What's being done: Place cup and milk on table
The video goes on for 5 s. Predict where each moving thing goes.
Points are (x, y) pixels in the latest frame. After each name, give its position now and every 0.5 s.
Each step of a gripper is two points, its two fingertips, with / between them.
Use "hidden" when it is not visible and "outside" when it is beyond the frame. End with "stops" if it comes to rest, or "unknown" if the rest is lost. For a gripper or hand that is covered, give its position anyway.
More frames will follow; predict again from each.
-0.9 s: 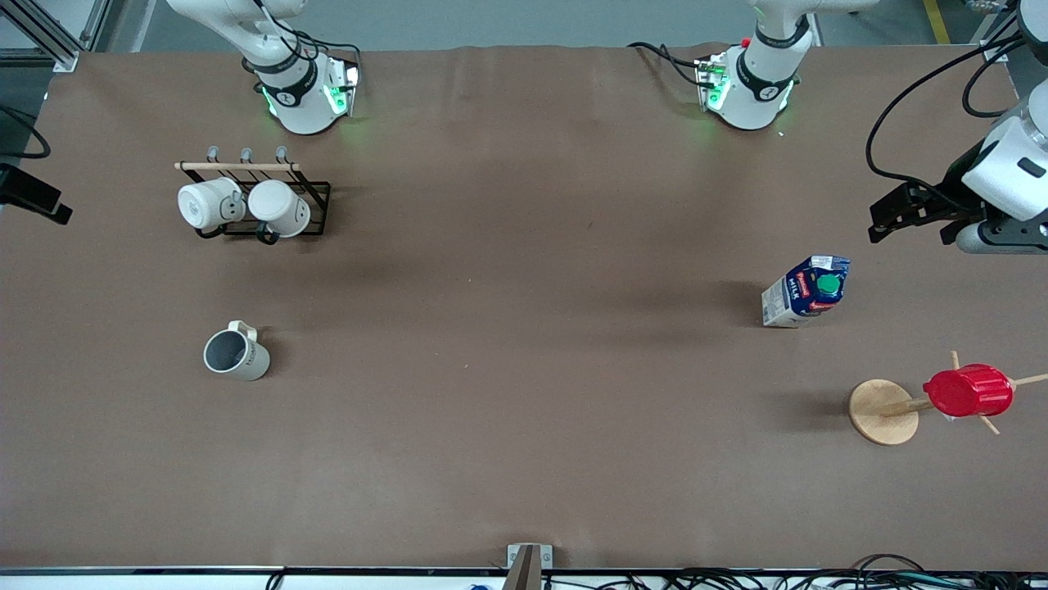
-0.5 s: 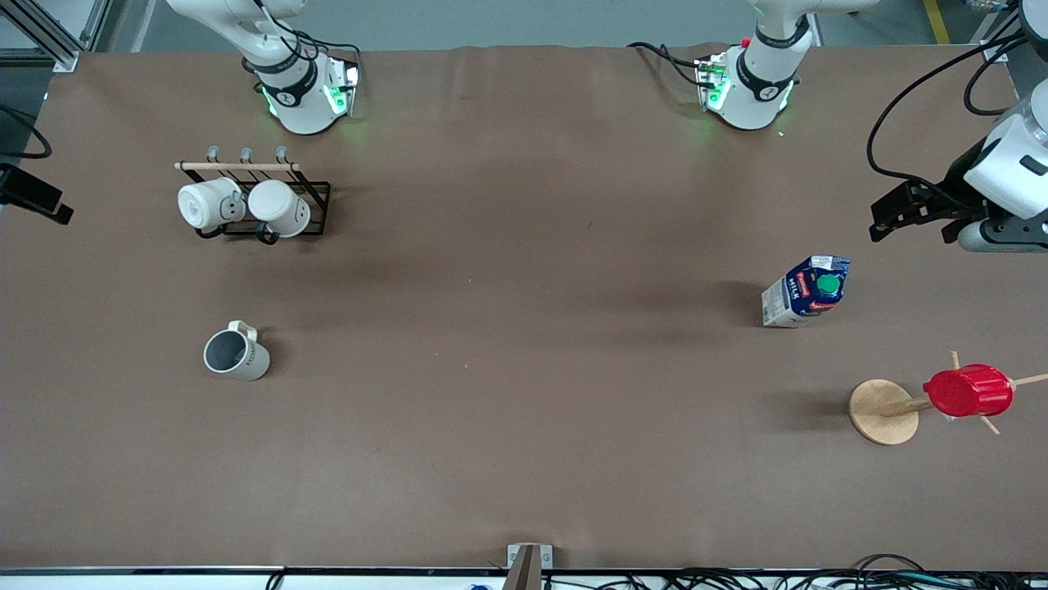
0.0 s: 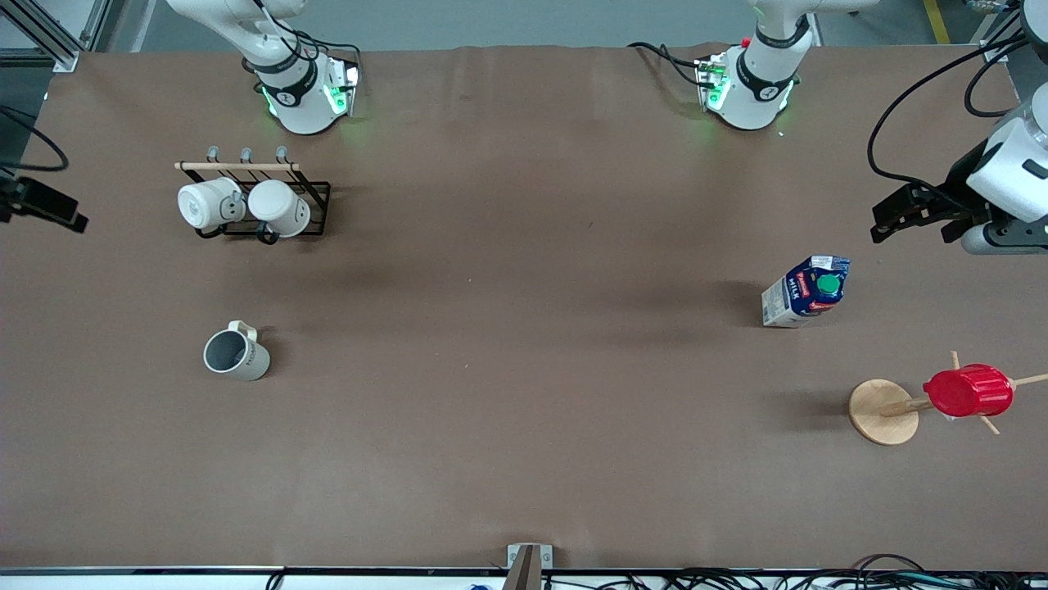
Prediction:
grey mug: (236, 352) (236, 352) (236, 352) (236, 352) (251, 346) (282, 334) (320, 321) (427, 302) (525, 285) (531, 284) (538, 282)
blue and white milk carton: (804, 292) (804, 292) (804, 292) (804, 292) (804, 292) (804, 292) (803, 293) (794, 304) (780, 314) (711, 310) (641, 305)
robot's left gripper: (879, 234)/(948, 231) (859, 262)/(923, 258) (824, 281)/(880, 278) (811, 279)/(863, 277) (810, 280)/(861, 278) (806, 275)/(855, 273) (814, 276)/(848, 274) (837, 287)/(857, 286) (797, 294)/(818, 296) (709, 286)/(729, 288) (650, 283)/(669, 284)
robot's right gripper: (13, 216)/(81, 225) (118, 314)/(174, 317) (168, 350)/(217, 347) (184, 361)/(231, 357) (207, 362)/(228, 361) (218, 357)/(221, 357) (309, 328)/(312, 328) (440, 309)/(443, 309) (505, 291)/(507, 291) (520, 284)/(524, 283) (497, 286)/(523, 285)

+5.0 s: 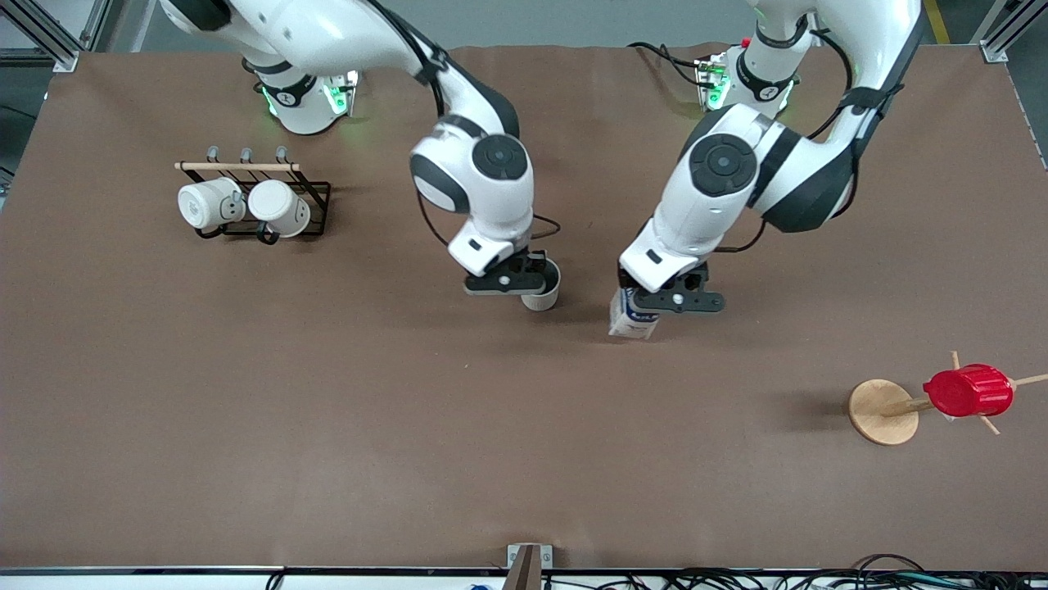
blue and white milk carton: (637, 305) (596, 294) (588, 289) (593, 280) (594, 276) (605, 275) stops
robot's left gripper: (646, 283)/(665, 284) (603, 276)/(621, 277) (596, 271)/(615, 273) (601, 263)/(619, 264) (601, 256)/(619, 257) (588, 254)/(632, 258) (598, 260)/(650, 262) (696, 276)/(754, 267) (796, 259)/(860, 256) (821, 259)/(888, 256) (851, 218)/(923, 217)
robot's right gripper: (491, 285)/(520, 284) (300, 265)/(359, 285) (71, 225)/(138, 238) (24, 211)/(88, 224) stops

